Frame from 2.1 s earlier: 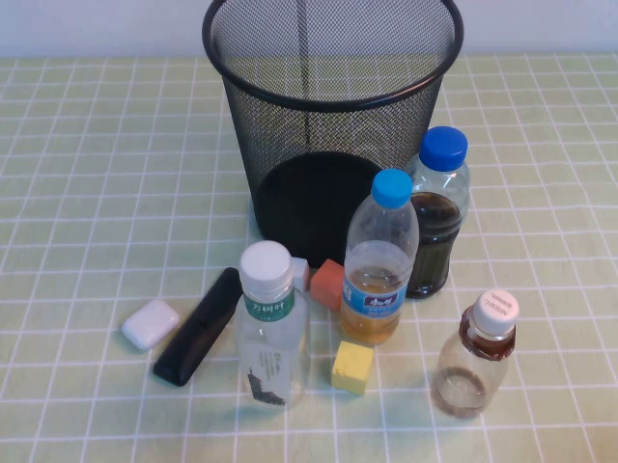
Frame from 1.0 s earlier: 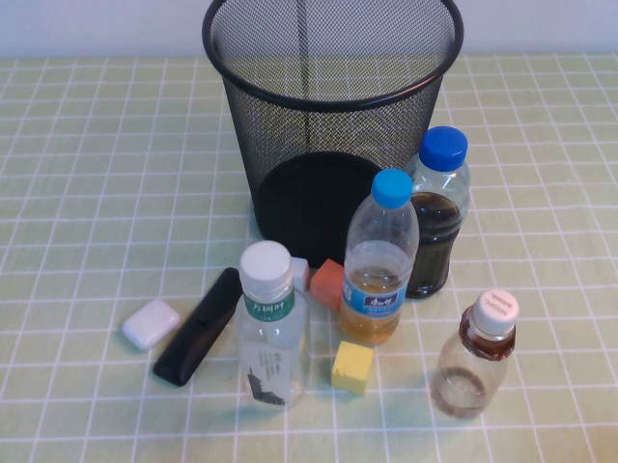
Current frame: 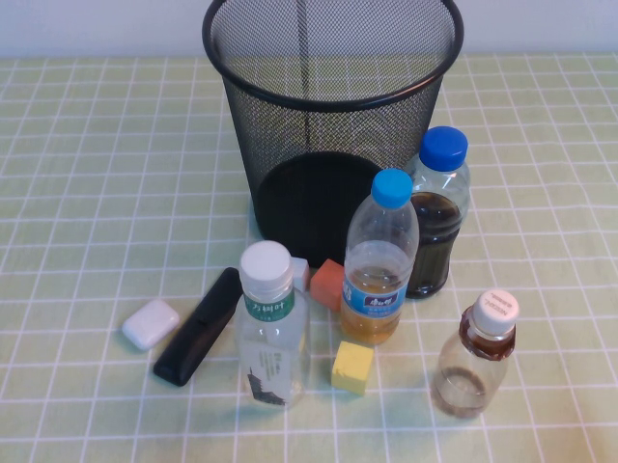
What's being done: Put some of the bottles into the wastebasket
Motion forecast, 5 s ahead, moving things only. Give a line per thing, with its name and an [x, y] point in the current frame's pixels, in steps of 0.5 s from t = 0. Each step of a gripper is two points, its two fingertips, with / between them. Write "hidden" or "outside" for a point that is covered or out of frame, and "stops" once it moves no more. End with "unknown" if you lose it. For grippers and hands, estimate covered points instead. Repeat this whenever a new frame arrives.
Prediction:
clear Nescafe bottle with brown neck label: [475, 357] [475, 357] [475, 357] [475, 357] [475, 357] [472, 356] [465, 355] [457, 354] [582, 230] [454, 21] [356, 58]
robot's right gripper: outside outside outside [588, 243]/[588, 243] [600, 324]/[609, 315] [520, 305]/[568, 258] [453, 297]/[497, 267] [458, 245]/[458, 244] outside outside outside

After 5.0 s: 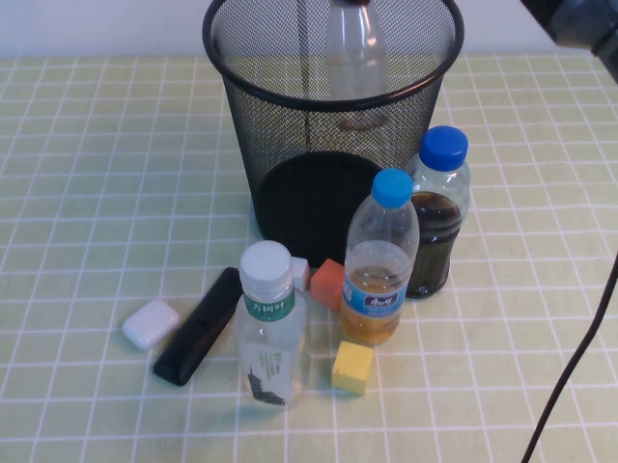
clear Nescafe bottle with brown neck label: [356, 58] [357, 164] [359, 156] [321, 200] [321, 204] stops

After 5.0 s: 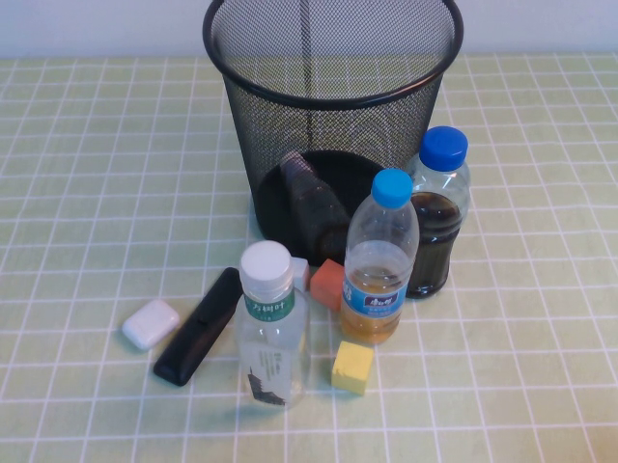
clear bottle with white cap and green label: [272, 330] [272, 330] [272, 330] [272, 330] [272, 330] [272, 330] [270, 338] [225, 306] [181, 164] [260, 34] [325, 49]
robot's left gripper: outside outside [148, 322]/[148, 322] [185, 327]/[196, 336] [224, 280]/[284, 333] [255, 230]/[319, 263] [275, 257]/[317, 275] [262, 266]/[298, 284] outside outside outside

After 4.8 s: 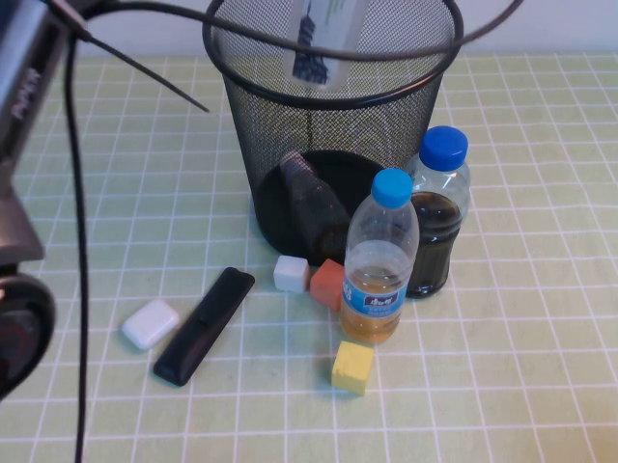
clear Nescafe bottle with brown neck label: [317, 205] [320, 205] [331, 203] [323, 207] stops
clear bottle with white cap and green label: [330, 27] [324, 77] [335, 102] [322, 102] stops
robot's left gripper: outside outside outside outside outside outside [24, 336]/[24, 337] outside outside stops

